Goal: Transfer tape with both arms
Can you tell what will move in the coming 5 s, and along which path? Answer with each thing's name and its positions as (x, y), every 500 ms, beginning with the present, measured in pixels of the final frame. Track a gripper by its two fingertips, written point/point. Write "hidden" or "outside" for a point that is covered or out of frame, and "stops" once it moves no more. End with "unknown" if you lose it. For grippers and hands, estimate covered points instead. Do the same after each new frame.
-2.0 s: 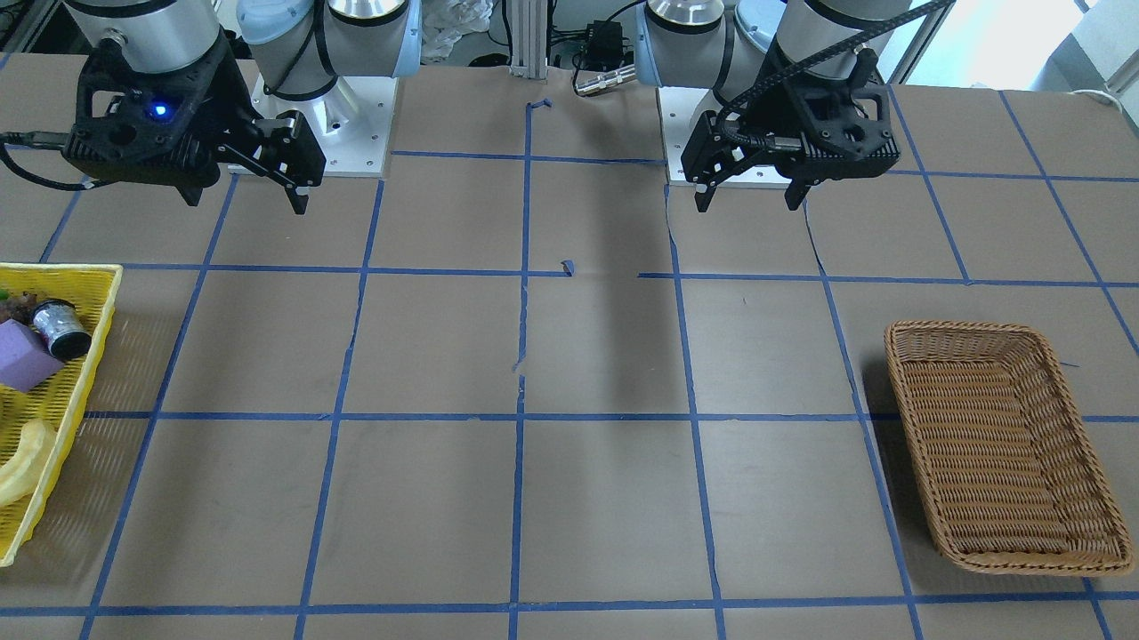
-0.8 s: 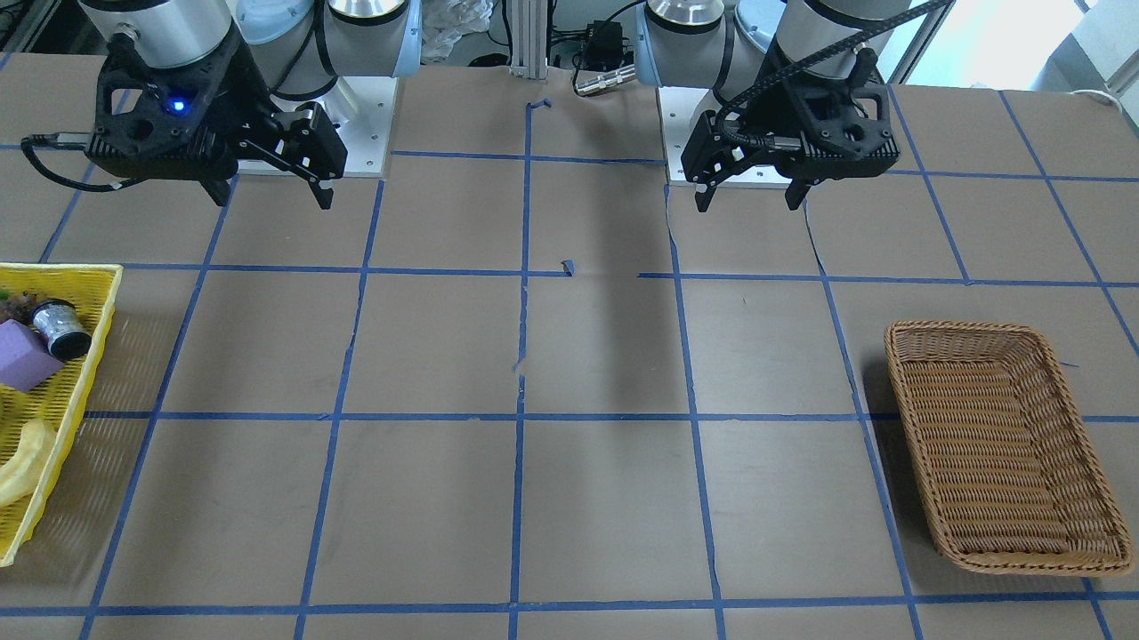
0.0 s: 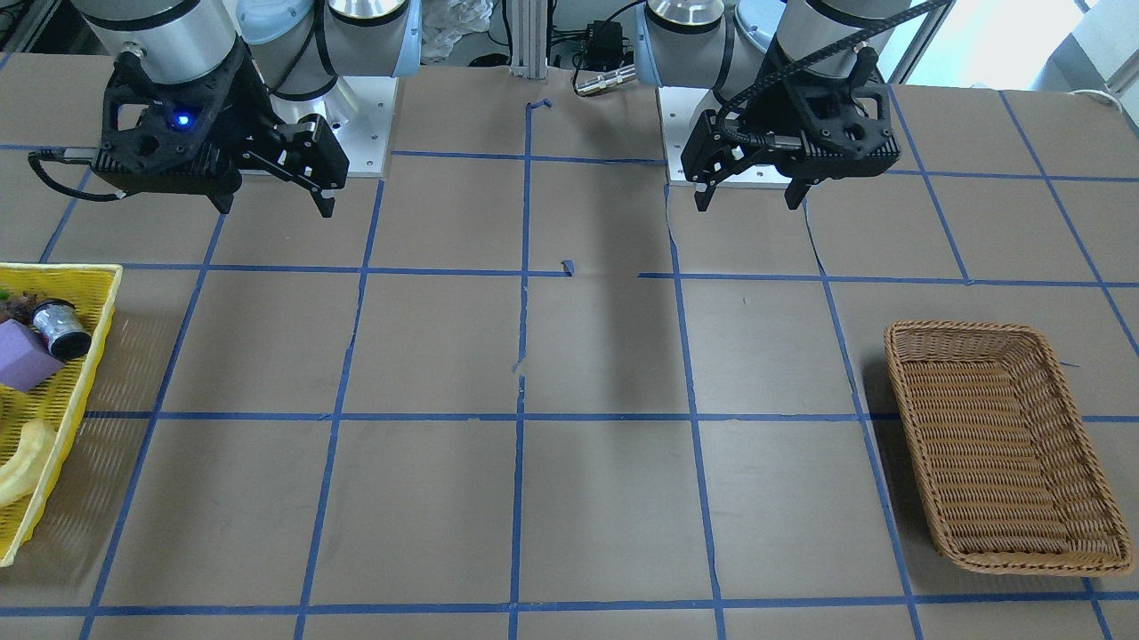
robot's right gripper: (326, 211)/(233, 207) (325, 218)/(234, 213) (322, 221)/(231, 215) (304, 227)/(212, 224) (102, 267)/(8, 289) outside outside outside outside outside (70, 375)/(48, 380)

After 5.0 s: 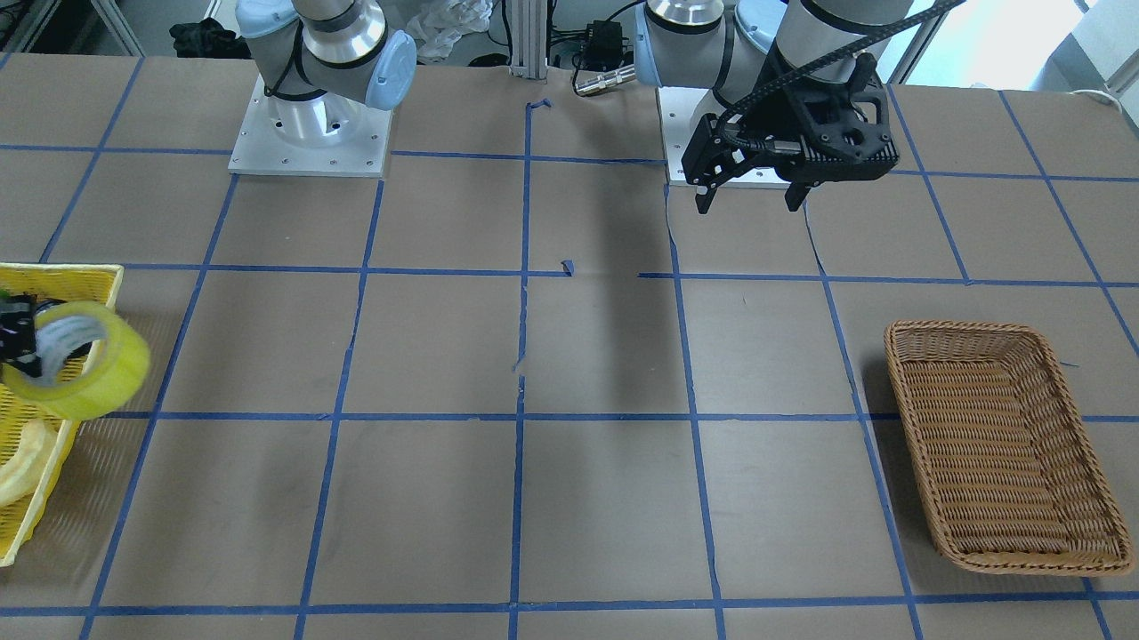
yellow tape roll: (80, 361) (276, 439) (469, 516) (517, 544) (521, 541) (524, 539) (526, 538) (525, 541) (538, 539) (734, 472) (877, 430)
robot's left gripper: (785, 206)/(703, 208) (785, 206)/(703, 208) (802, 217)/(721, 219) (808, 242)/(729, 247) (806, 335)/(728, 343) (728, 409)/(672, 441) (612, 451)/(576, 500) (561, 472)/(535, 523) (548, 500)/(537, 515) (716, 471)/(702, 479) (978, 406)/(961, 404)
robot's right gripper: (42, 371)/(20, 377) (326, 419)/(306, 421) (433, 517)/(415, 519) (486, 545)/(470, 548) (497, 534)/(476, 538) (482, 475)/(411, 487) (338, 337)/(253, 345) (307, 246)/(220, 251) (308, 236)/(220, 241) stops

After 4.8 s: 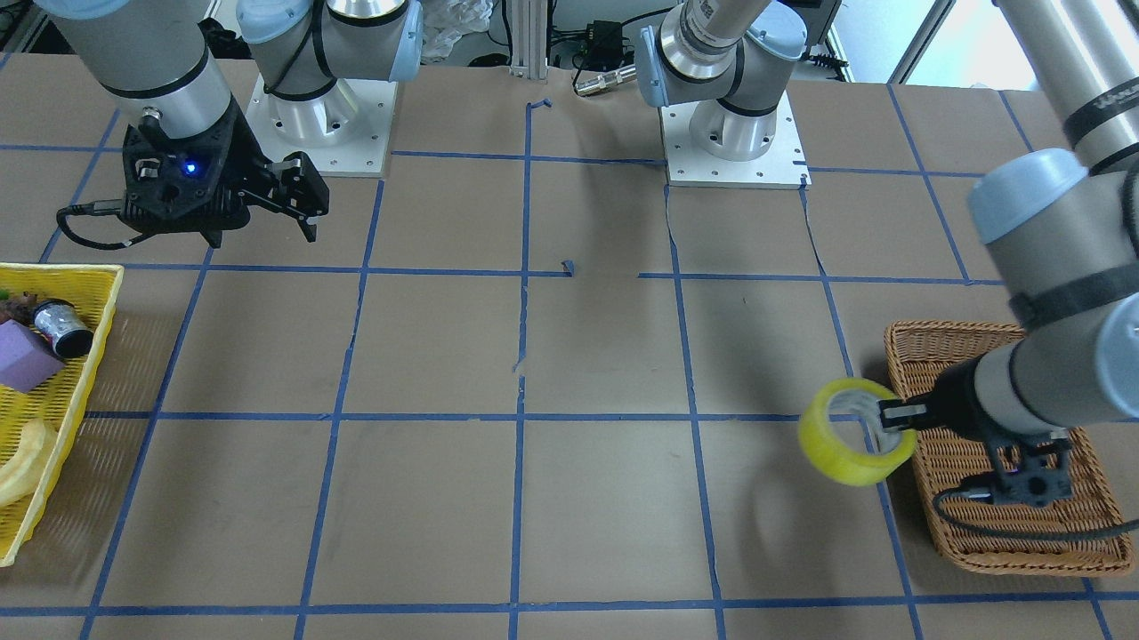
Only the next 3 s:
yellow tape roll: (856, 430) (910, 429) (965, 427) (979, 427) stops
robot's left gripper: (899, 422)/(883, 423) (1027, 407)/(1012, 404) (1040, 418)/(1010, 413) (1007, 352)/(932, 345) (848, 236)/(765, 248) (747, 219)/(659, 217) (783, 210)/(691, 202)

